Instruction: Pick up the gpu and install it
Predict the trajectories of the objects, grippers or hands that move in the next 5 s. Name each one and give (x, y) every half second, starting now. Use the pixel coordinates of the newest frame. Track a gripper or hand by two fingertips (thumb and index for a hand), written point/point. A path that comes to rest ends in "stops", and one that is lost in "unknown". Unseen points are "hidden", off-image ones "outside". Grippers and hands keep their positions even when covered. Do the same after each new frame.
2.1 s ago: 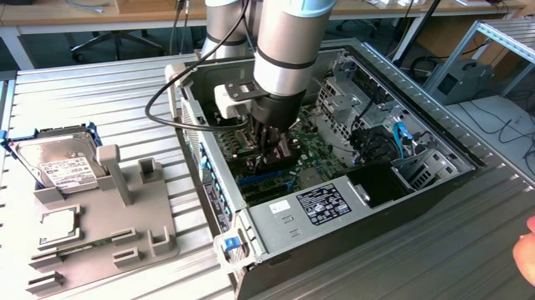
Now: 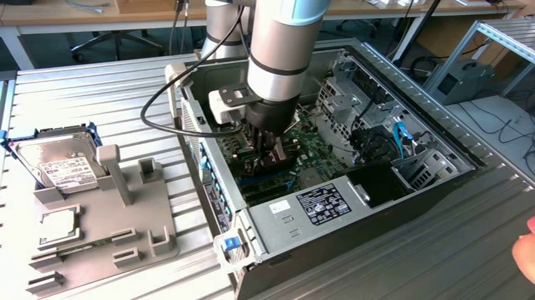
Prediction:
human hand: (521, 238)/(530, 222) (530, 245)/(533, 238) outside outside outside outside outside outside outside outside outside
gripper: (297, 159)/(300, 165) (297, 160)/(300, 166) (297, 160)/(300, 167) (297, 160)/(300, 167) (296, 159)/(301, 168) (296, 156)/(302, 168) (297, 150)/(302, 162) (297, 148)/(302, 158) (307, 151)/(308, 152) (315, 150)/(315, 151) (315, 150)/(315, 151)

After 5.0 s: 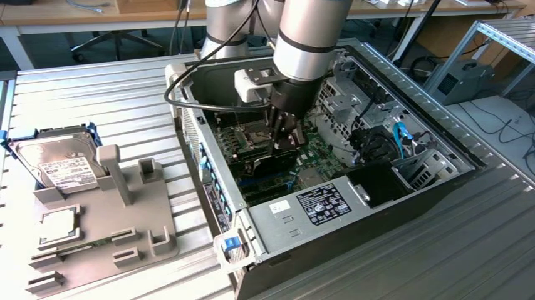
gripper: (315, 150)/(315, 151) (315, 150)/(315, 151) (303, 153)/(303, 153) (295, 155)/(295, 155) stops

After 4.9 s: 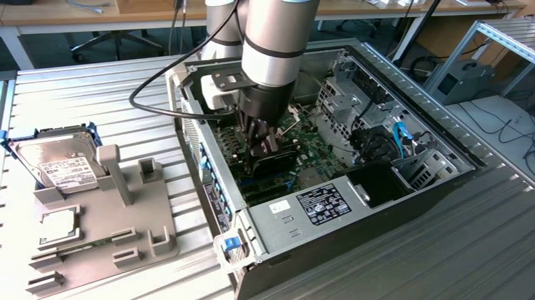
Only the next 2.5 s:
gripper: (293, 154)/(293, 155) (294, 153)/(294, 153) (301, 151)/(301, 151) (311, 149)/(311, 149) (319, 147)/(319, 147) (323, 145)/(323, 145)

